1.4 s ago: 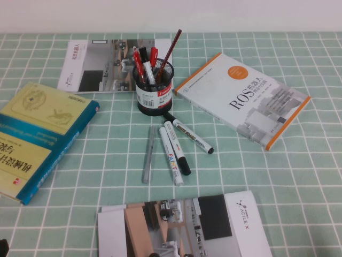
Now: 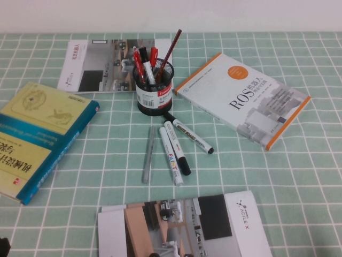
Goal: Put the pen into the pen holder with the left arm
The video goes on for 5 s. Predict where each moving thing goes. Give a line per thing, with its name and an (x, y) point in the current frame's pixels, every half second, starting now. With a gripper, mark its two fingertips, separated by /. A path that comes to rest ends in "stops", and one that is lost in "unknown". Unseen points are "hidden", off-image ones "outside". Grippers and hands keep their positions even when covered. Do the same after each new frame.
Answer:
slim gray pen: (149, 155) (149, 155) (149, 155) (149, 155) (149, 155) (148, 155) (147, 155) (146, 155) (145, 107) (143, 58) (141, 32)
robot's left gripper: (2, 246)/(2, 246) outside (22, 200)/(22, 200) (73, 166)/(73, 166) (146, 157)/(146, 157) (143, 146)/(159, 150) (140, 155)/(155, 158) (144, 159)/(147, 159) (149, 130)/(152, 131) (159, 50)/(162, 51) (134, 48)/(137, 48)

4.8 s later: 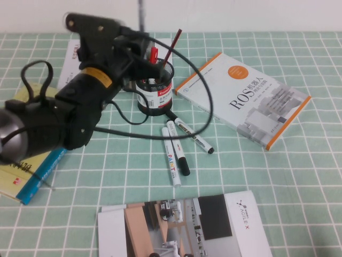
slim gray pen: (142, 29) (140, 35) (138, 40) (138, 45) (139, 48) hidden (141, 80) stops
robot's left gripper: (142, 37)/(144, 38) (136, 50)/(138, 51) (139, 55)/(141, 55) (139, 45)/(141, 45) (140, 57)/(142, 57) (131, 60)/(146, 60) (103, 43)/(105, 43) (54, 136)/(54, 136) (42, 164)/(42, 164) outside outside

